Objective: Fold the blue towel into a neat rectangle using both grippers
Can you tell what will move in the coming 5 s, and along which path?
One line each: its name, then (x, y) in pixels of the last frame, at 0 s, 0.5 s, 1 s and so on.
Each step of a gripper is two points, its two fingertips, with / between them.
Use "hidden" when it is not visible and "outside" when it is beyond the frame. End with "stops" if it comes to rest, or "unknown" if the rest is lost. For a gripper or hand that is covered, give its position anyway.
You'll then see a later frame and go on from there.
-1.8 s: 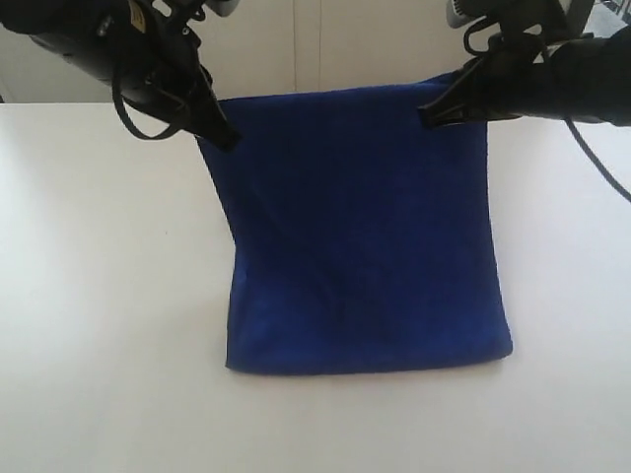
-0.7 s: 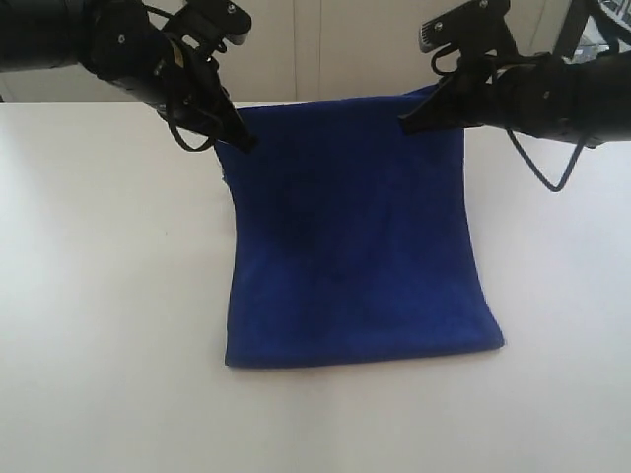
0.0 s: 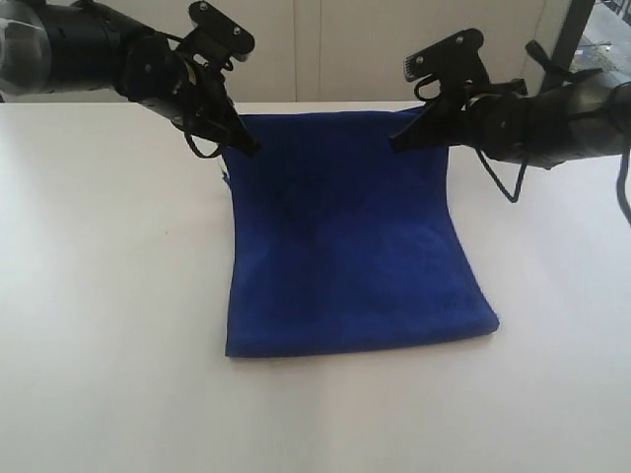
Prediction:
blue towel: (349, 237) (351, 261) (351, 261) (351, 261) (351, 261) (351, 261) (351, 262) (351, 264) stops
robot's left gripper: (226, 120)/(229, 122) (212, 116)/(240, 134) (204, 128)/(234, 146) (196, 162)/(199, 163) (255, 243)/(259, 245) (248, 296)/(251, 298) (235, 334)/(238, 336) (227, 314)/(231, 316) (201, 165)/(205, 166) (246, 148)/(248, 148) (255, 151)/(279, 147)
robot's right gripper: (432, 111)/(433, 111) (430, 113)/(446, 106) (421, 130)/(449, 118) (429, 167)/(430, 167) (460, 231)/(461, 231) (468, 296)/(469, 296) (469, 340)/(469, 340) (470, 326)/(470, 326) (462, 213)/(462, 213) (459, 219)/(459, 219) (457, 234)/(458, 234)

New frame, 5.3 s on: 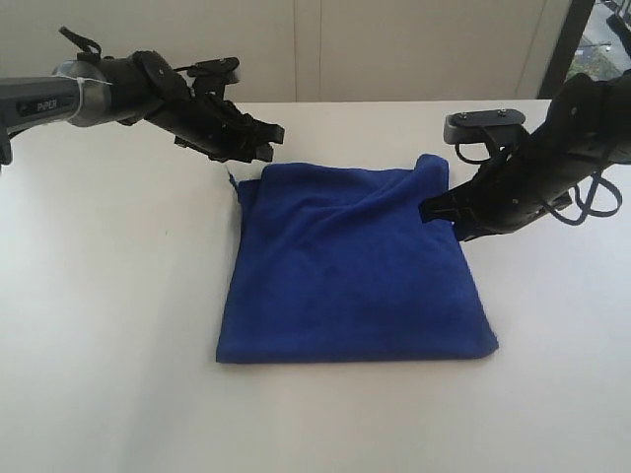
robot's left gripper: (253, 155)/(277, 151) (267, 165)/(288, 159) (273, 159)/(276, 159) (269, 129)/(272, 128) (252, 141)/(255, 141) (238, 161)/(266, 160) (219, 138)/(246, 140) (254, 141)/(256, 141) (260, 167)/(262, 167) stops
robot's right gripper: (457, 233)/(457, 233) (457, 233)/(457, 233) (457, 233)/(457, 233) (457, 233)/(458, 233) (457, 233)/(458, 233) (457, 233)/(458, 233) (453, 199)/(453, 199) (437, 210)/(438, 210) (432, 232)/(432, 232) (438, 242)/(438, 242) (446, 246)/(447, 246)

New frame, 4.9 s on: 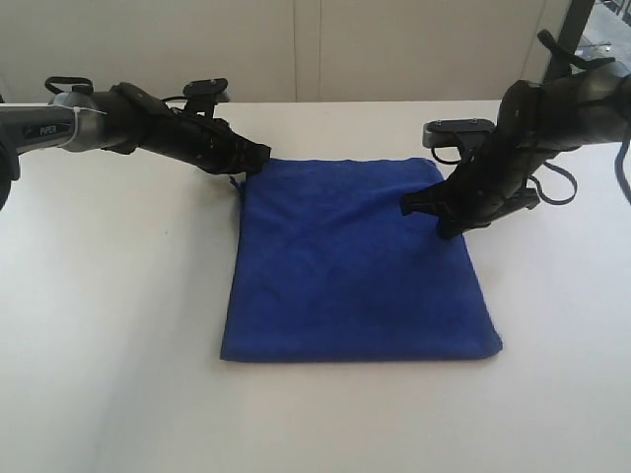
robot's left gripper: (260, 167)/(262, 167) (260, 168)/(262, 167) (260, 168)/(262, 168) (254, 147)/(256, 147) (219, 153)/(221, 153) (212, 179)/(215, 179) (186, 272)/(189, 275) (217, 299)/(219, 309) (231, 294)/(234, 333) (231, 322)/(233, 360) (231, 334)/(233, 371)
robot's right gripper: (446, 246)/(446, 246) (444, 229)/(444, 229) (416, 243)/(416, 243) (442, 187)/(442, 187) (472, 182)/(473, 182) (506, 260)/(506, 260) (507, 278)/(507, 278) (504, 337)/(501, 298) (497, 366)/(493, 326) (492, 373)/(487, 335) (489, 370)/(485, 333)

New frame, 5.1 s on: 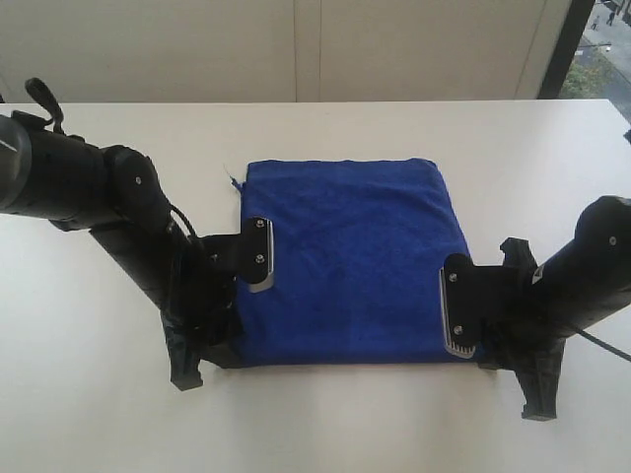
blue towel: (356, 267) (356, 267) (356, 267) (356, 267) (356, 267) (355, 268) (351, 270) (334, 302) (326, 301) (325, 266) (321, 250)
robot's left gripper: (232, 334)/(234, 371) (216, 332)/(213, 371) (223, 323)/(220, 371) (235, 328)/(232, 378) (237, 328)/(234, 377) (236, 333)/(234, 380) (235, 351)/(234, 360) (209, 386)/(207, 396) (191, 378)/(191, 388) (202, 285)/(204, 294) (206, 200)/(210, 207)
robot's right gripper: (489, 370)/(485, 333) (499, 356)/(494, 317) (507, 358)/(500, 319) (500, 360)/(496, 322) (500, 370)/(495, 332) (497, 370)/(492, 334) (494, 355)/(494, 351) (485, 366)/(485, 364) (469, 347)/(469, 345) (457, 262)/(458, 261) (437, 217)/(438, 216)

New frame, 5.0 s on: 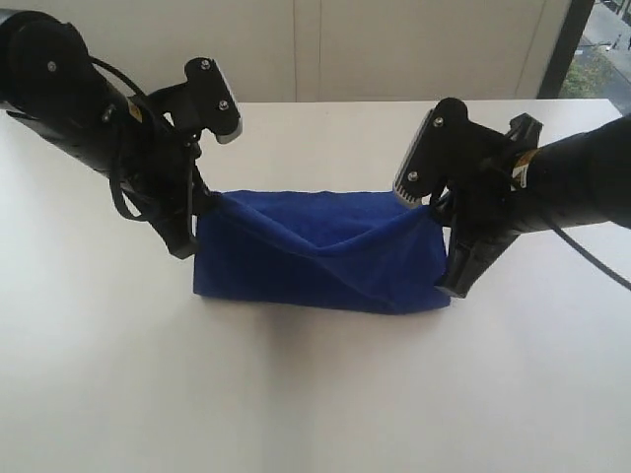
blue towel: (321, 250) (322, 239) (321, 221) (323, 209) (320, 214) (316, 214) (314, 221) (313, 219) (313, 219) (313, 220) (310, 227)
robot's left gripper: (206, 200)/(210, 207) (217, 177)/(221, 184) (213, 158)/(218, 164) (212, 141)/(217, 147) (222, 153)/(227, 159) (212, 159)/(218, 164) (209, 163)/(225, 180) (193, 159)/(222, 186) (204, 177)/(207, 178) (217, 250)/(219, 251) (202, 260)/(205, 261)
robot's right gripper: (437, 217)/(438, 216) (437, 166)/(438, 164) (419, 152)/(420, 151) (433, 131)/(435, 130) (420, 146)/(421, 145) (420, 148)/(421, 147) (407, 166)/(427, 140) (408, 173)/(430, 151) (436, 173)/(436, 173) (403, 250)/(403, 250) (407, 249)/(408, 249)

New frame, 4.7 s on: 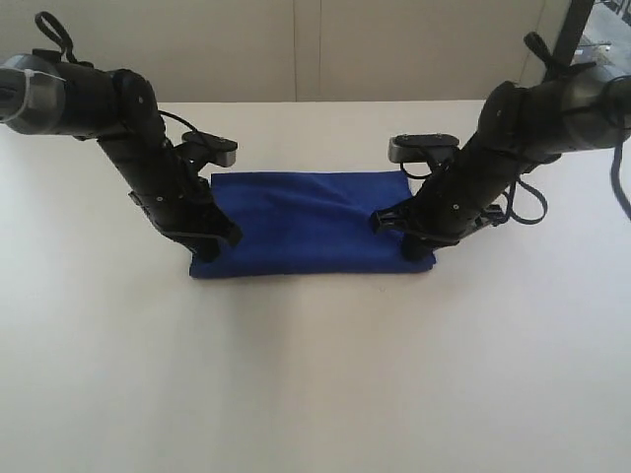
robot's left gripper: (210, 256)/(213, 257) (202, 247)/(205, 248) (229, 242)/(231, 243) (229, 262)/(231, 263) (229, 262)/(231, 263) (228, 260)/(230, 261) (229, 255)/(231, 256) (229, 270)/(231, 271) (229, 270)/(231, 271) (229, 270)/(231, 271) (230, 255)/(232, 256)
robot's right gripper: (405, 259)/(405, 259) (408, 210)/(408, 210) (391, 196)/(391, 196) (393, 209)/(393, 209) (397, 203)/(398, 203) (376, 197)/(377, 197) (335, 183)/(335, 183) (336, 190)/(336, 190) (341, 184)/(341, 184) (345, 177)/(346, 177) (361, 140)/(361, 140)

